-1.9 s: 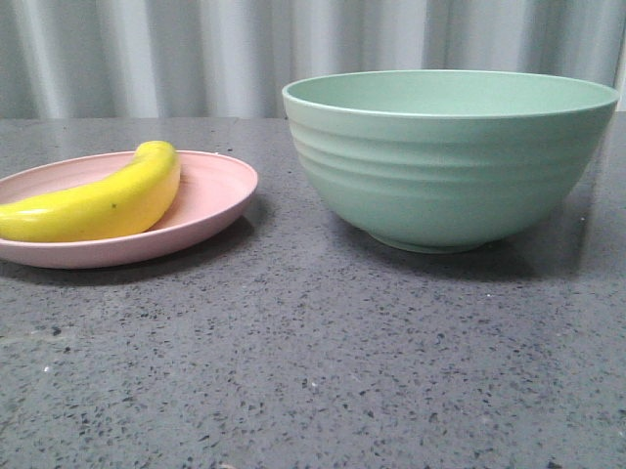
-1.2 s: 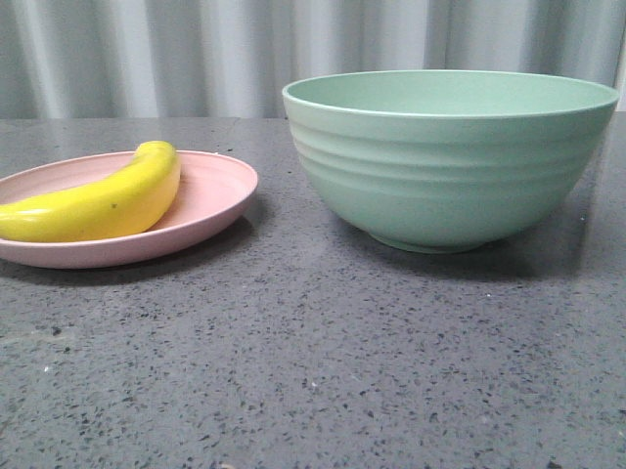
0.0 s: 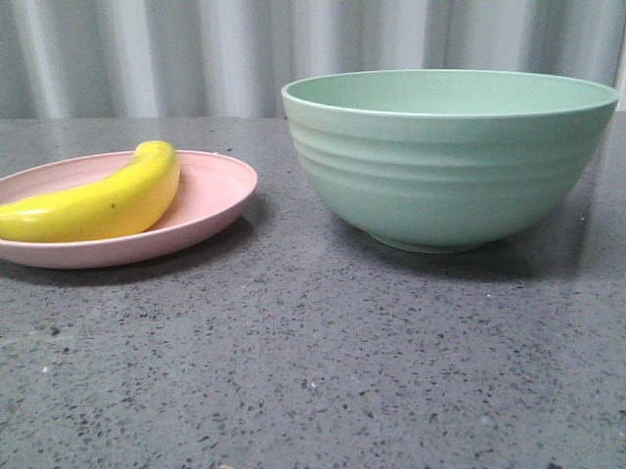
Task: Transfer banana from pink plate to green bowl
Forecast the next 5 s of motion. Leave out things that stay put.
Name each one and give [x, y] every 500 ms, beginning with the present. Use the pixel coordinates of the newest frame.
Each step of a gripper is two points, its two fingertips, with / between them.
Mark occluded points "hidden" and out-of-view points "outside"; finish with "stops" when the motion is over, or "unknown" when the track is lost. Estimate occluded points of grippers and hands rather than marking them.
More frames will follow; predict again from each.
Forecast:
yellow banana: [100, 200] [100, 200] [100, 200] [100, 200] [100, 200] [100, 200] [100, 200] [100, 200] [103, 198] [112, 127] [192, 55]
left gripper: outside outside outside outside outside outside [88, 127]/[57, 123] [156, 207]/[119, 178] [154, 213]/[122, 181] [172, 140]/[140, 108] [288, 57]/[250, 27]

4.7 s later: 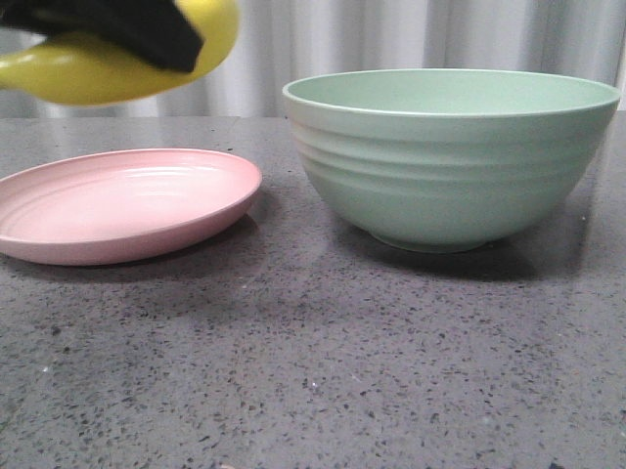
yellow banana: [119, 57] [240, 54] [262, 56] [320, 37] [378, 18] [470, 72] [498, 103] [511, 123] stops
left gripper: [192, 64]/[156, 34] [352, 53]/[313, 21] [385, 51]/[344, 24] outside outside outside outside outside outside outside outside
right gripper: outside [595, 22]/[593, 2] [430, 57]/[435, 10] outside outside outside [555, 33]/[427, 23] outside outside outside outside

